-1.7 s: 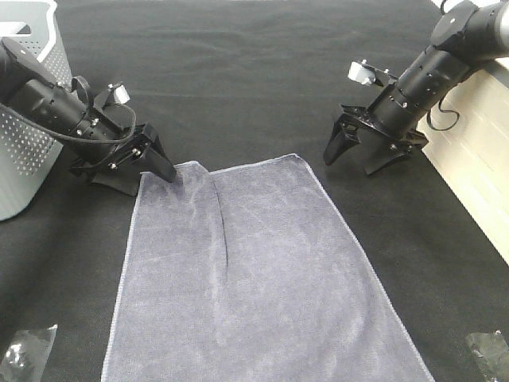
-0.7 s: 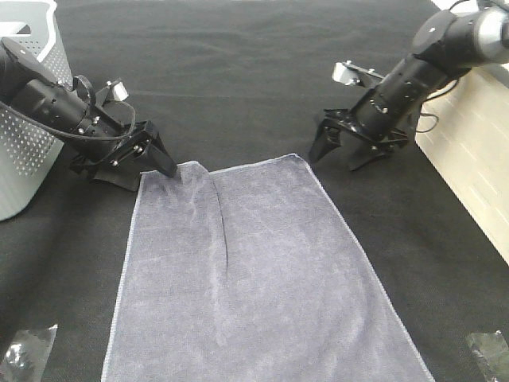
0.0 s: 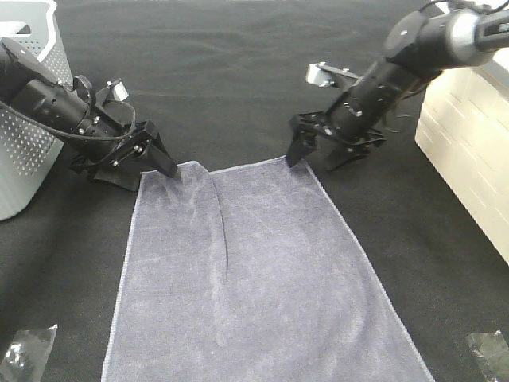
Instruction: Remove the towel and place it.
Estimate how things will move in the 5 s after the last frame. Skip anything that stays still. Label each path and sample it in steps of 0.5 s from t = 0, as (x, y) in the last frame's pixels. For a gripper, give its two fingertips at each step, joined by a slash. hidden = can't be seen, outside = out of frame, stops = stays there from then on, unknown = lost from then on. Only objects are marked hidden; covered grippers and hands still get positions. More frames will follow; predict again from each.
grey towel: (254, 286) (254, 286) (254, 286) (254, 286) (254, 286) (255, 286) (255, 282) (256, 269) (255, 245) (254, 223) (252, 230)
left gripper: (173, 176)/(136, 189) (184, 176)/(148, 189) (181, 182)/(160, 191) (173, 188)/(168, 193) (171, 189)/(167, 193) (171, 188)/(167, 192) (171, 177)/(167, 182) (173, 128)/(169, 133) (171, 72)/(168, 78) (170, 21)/(168, 28) (179, 44)/(177, 51)
right gripper: (289, 166)/(328, 169) (285, 163)/(315, 166) (290, 158)/(306, 160) (297, 154)/(301, 156) (297, 154)/(301, 156) (301, 151)/(305, 152) (308, 139)/(312, 141) (311, 97)/(315, 99) (316, 48)/(320, 51) (318, 3)/(322, 8) (300, 19)/(302, 24)

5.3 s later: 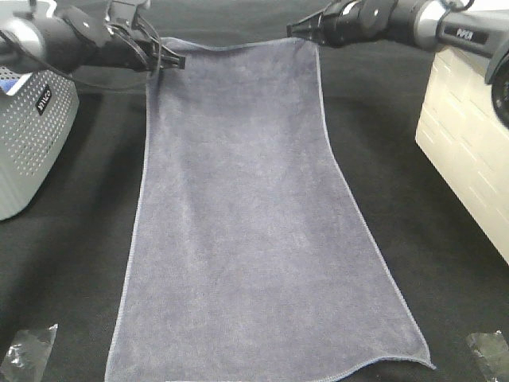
grey towel: (251, 234) (251, 240) (251, 245) (251, 248) (251, 251) stops
left gripper: (185, 60)/(184, 66) (193, 77)/(191, 83) (195, 91)/(193, 96) (197, 81)/(194, 87) (200, 67)/(196, 74) (202, 58)/(196, 65) outside outside outside outside outside
right gripper: (287, 29)/(289, 35) (295, 46)/(297, 52) (296, 55)/(297, 61) (301, 55)/(315, 58) (307, 54)/(334, 54) (311, 53)/(348, 51) outside outside outside outside outside

